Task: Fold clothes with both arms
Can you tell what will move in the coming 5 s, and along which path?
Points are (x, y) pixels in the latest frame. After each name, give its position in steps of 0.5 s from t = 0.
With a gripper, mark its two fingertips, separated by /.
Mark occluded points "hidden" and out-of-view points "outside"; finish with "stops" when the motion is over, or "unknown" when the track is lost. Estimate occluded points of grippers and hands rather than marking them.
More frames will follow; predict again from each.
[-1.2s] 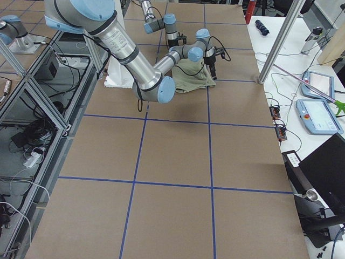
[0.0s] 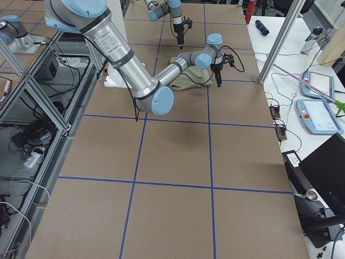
robot's left gripper: (183, 46)/(181, 50) (197, 17)/(193, 23) outside outside outside stops
robot's right gripper: (216, 77)/(219, 87) (228, 103)/(234, 115) (217, 130)/(224, 144) (196, 151)/(200, 169) (182, 157)/(183, 176) (181, 159)/(182, 178) (179, 160)/(180, 179) stops

